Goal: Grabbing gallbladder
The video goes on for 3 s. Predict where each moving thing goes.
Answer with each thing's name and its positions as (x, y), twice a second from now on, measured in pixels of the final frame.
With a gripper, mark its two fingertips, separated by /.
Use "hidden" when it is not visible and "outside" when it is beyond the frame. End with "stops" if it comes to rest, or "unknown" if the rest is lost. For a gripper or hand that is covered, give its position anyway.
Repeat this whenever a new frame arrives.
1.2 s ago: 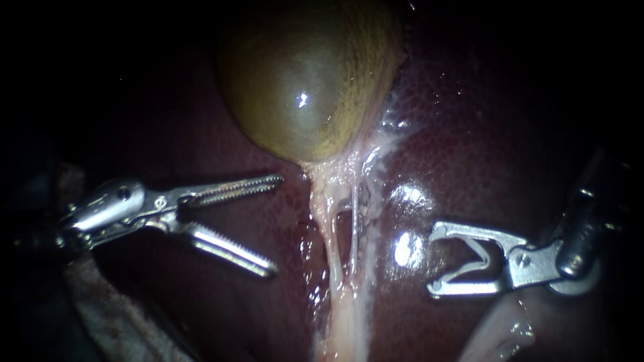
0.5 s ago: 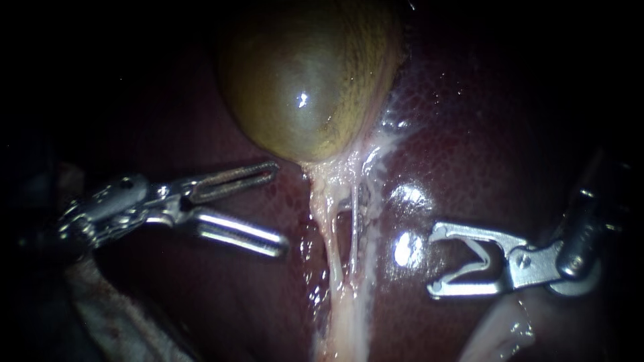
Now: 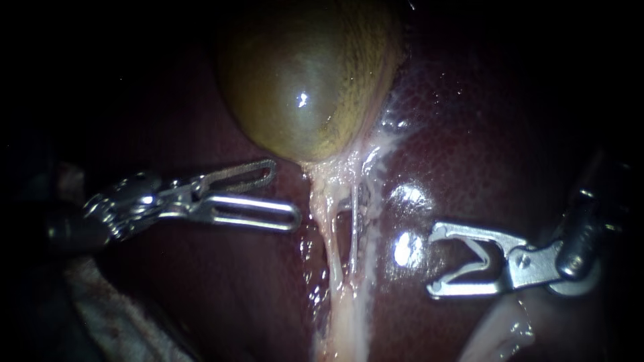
left gripper: (276, 166)/(299, 217) (293, 171)/(314, 204) (311, 176)/(330, 190) (329, 181)/(345, 177) (334, 176)/(337, 173) stops

